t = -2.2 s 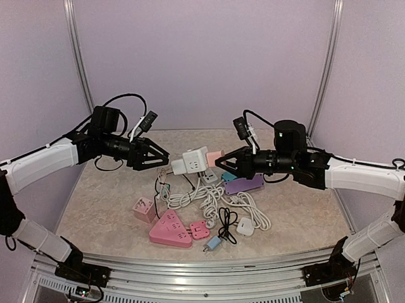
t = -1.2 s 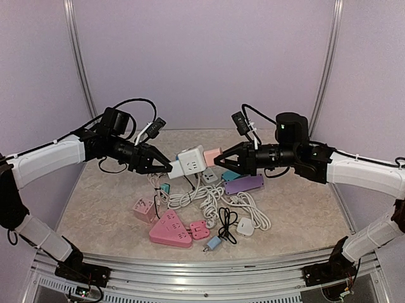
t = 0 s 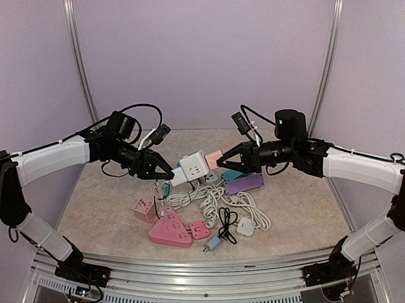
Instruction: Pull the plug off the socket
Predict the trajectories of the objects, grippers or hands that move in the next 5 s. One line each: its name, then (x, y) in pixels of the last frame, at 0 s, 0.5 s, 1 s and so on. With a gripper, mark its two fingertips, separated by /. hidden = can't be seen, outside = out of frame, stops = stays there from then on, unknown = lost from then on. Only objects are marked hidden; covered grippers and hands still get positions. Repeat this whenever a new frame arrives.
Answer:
white cube socket: (194, 166) (195, 165) (195, 166) (196, 168) (196, 170) (197, 169) (198, 167) (197, 166) (192, 159) (183, 147) (177, 140)
pale pink plug: (215, 160) (215, 158) (214, 160) (215, 162) (216, 164) (217, 162) (220, 159) (226, 153) (237, 162) (255, 177) (266, 188)
white charger plug with cable: (178, 177) (179, 176) (180, 176) (180, 178) (179, 180) (180, 178) (181, 175) (180, 175) (175, 168) (168, 157) (164, 151)
bright blue plug adapter: (186, 165) (187, 165) (187, 166) (187, 168) (188, 170) (189, 168) (190, 166) (189, 164) (182, 158) (172, 148) (166, 143)
robot's left gripper: (175, 175)/(173, 176) (176, 174)/(174, 176) (176, 174)/(175, 176) (175, 176)/(174, 178) (175, 178)/(174, 179) (176, 175)/(175, 177) (177, 173)/(176, 175) (176, 172)/(175, 175) (172, 168)/(172, 170) (158, 151)/(159, 152) (157, 150)/(159, 151)
robot's right gripper: (217, 164)/(217, 161) (217, 163)/(218, 160) (217, 163)/(219, 160) (217, 167)/(218, 165) (219, 169)/(219, 167) (220, 165)/(222, 163) (222, 164)/(224, 162) (230, 157)/(230, 154) (231, 153)/(234, 151) (259, 178)/(264, 179) (263, 189)/(268, 191)

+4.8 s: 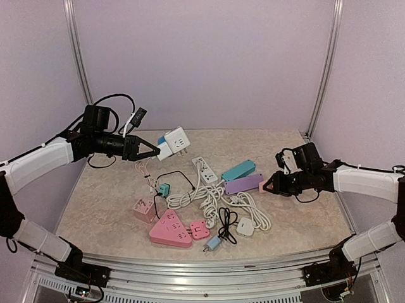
white cube socket: (177, 140) (177, 140) (177, 140) (180, 143) (191, 154) (194, 158) (196, 160) hidden hidden hidden hidden
white charger plug with cable: (164, 151) (164, 151) (164, 151) (167, 154) (177, 164) (180, 168) (182, 171) (182, 172) stops
bright blue plug adapter: (166, 143) (166, 143) (167, 143) (169, 146) (178, 155) (180, 160) (182, 163) stops
robot's left gripper: (157, 150)/(159, 151) (157, 150)/(159, 151) (158, 151)/(159, 151) (160, 153)/(161, 154) (170, 162)/(172, 164) (174, 169)/(177, 170) (175, 170)/(178, 171) (175, 170)/(178, 171) stops
robot's right gripper: (264, 187)/(269, 189) (261, 192)/(266, 194) (261, 192)/(271, 195) (264, 180)/(277, 182) (240, 144)/(256, 144) (195, 156)/(218, 153) (179, 156)/(204, 151) (179, 161)/(201, 155) (184, 159)/(201, 155) stops

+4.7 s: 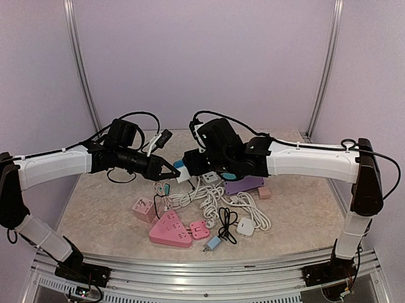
white cube socket: hidden hidden hidden hidden hidden hidden hidden (235, 158) (233, 155) (231, 153) (227, 154)
white charger plug with cable: (183, 174) (184, 174) (185, 173) (184, 175) (183, 173) (182, 169) (185, 175) (190, 184) (192, 196) (193, 206) (193, 212)
bright blue plug adapter: (182, 166) (183, 165) (185, 165) (184, 167) (191, 169) (205, 170) (213, 170) (221, 163) (221, 158) (218, 154) (213, 156)
robot's left gripper: (177, 173)/(179, 174) (177, 172)/(180, 174) (178, 172)/(180, 173) (177, 173)/(179, 174) (177, 173)/(179, 174) (175, 168)/(178, 170) (175, 168)/(178, 169) (183, 180)/(186, 181) (188, 198)/(192, 199) (185, 200)/(192, 203) (178, 191)/(189, 196)
robot's right gripper: (184, 161)/(201, 156) (185, 159)/(202, 154) (187, 159)/(204, 154) (186, 161)/(203, 156) (187, 160)/(203, 156) (202, 161)/(219, 156) (206, 166)/(223, 160) (219, 157)/(236, 154) (225, 149)/(242, 147) stops

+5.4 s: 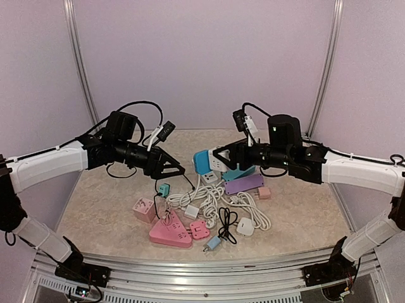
white cube socket: (218, 160) (210, 167) (206, 168) (207, 173) (206, 177) (204, 179) stops
bright blue plug adapter: (202, 162) (192, 172) (188, 173) (188, 177) (186, 182) (184, 186) stops
robot's left gripper: (178, 165)/(184, 172) (184, 170)/(186, 177) (185, 173)/(187, 179) (181, 172)/(183, 175) (187, 181)/(186, 184) (188, 182)/(186, 185) (189, 186)/(189, 188) stops
robot's right gripper: (214, 153)/(225, 148) (205, 161)/(213, 155) (200, 162)/(207, 156) (202, 168)/(208, 161) (201, 170)/(206, 164) (200, 173)/(203, 167) (198, 174)/(201, 168) (198, 175)/(201, 169) (201, 174)/(201, 168) (199, 174)/(204, 167) (199, 175)/(201, 169)

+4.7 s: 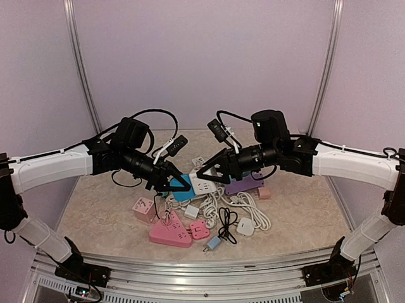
white cube socket: (203, 182) (205, 181) (206, 179) (205, 183) (205, 186) (206, 185) (208, 185) (208, 186) (210, 187) (217, 186) (224, 185)
bright blue plug adapter: (182, 188) (183, 189) (183, 186) (182, 189) (182, 192) (182, 192) (182, 191) (182, 192) (181, 190) (177, 178) (173, 166)
robot's left gripper: (190, 186)/(190, 188) (190, 187)/(188, 189) (190, 185)/(190, 187) (191, 183)/(190, 186) (189, 192)/(188, 195) (191, 185)/(191, 187) (192, 185)/(191, 188) (189, 194)/(188, 196) (190, 189)/(189, 191) (187, 177)/(187, 180) (177, 162)/(178, 163)
robot's right gripper: (198, 174)/(203, 168) (201, 175)/(202, 169) (202, 173)/(205, 166) (202, 172)/(205, 165) (200, 184)/(202, 177) (203, 173)/(207, 166) (204, 174)/(207, 168) (202, 184)/(206, 177) (205, 178)/(210, 170) (214, 161)/(219, 154) (220, 159)/(231, 153)

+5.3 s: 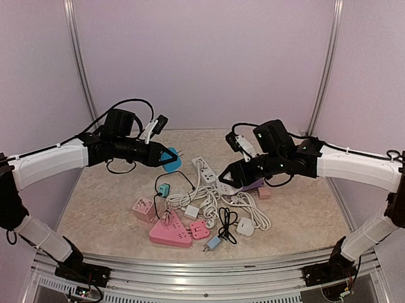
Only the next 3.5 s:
white cube socket: (228, 184) (230, 195) (228, 201) stops
bright blue plug adapter: (170, 160) (175, 166) (178, 169) (180, 171) (179, 181) (178, 185) stops
robot's left gripper: (174, 157)/(176, 158) (178, 169)/(181, 169) (181, 168)/(183, 169) (182, 170)/(185, 169) (177, 175)/(187, 174) (168, 163)/(182, 164) (123, 147)/(138, 144) (75, 155)/(92, 148)
robot's right gripper: (220, 179)/(232, 173) (220, 195)/(232, 192) (221, 191)/(238, 186) (232, 177)/(251, 173) (237, 173)/(258, 170) (237, 166)/(261, 162) (267, 150)/(288, 152) (305, 155)/(327, 159)

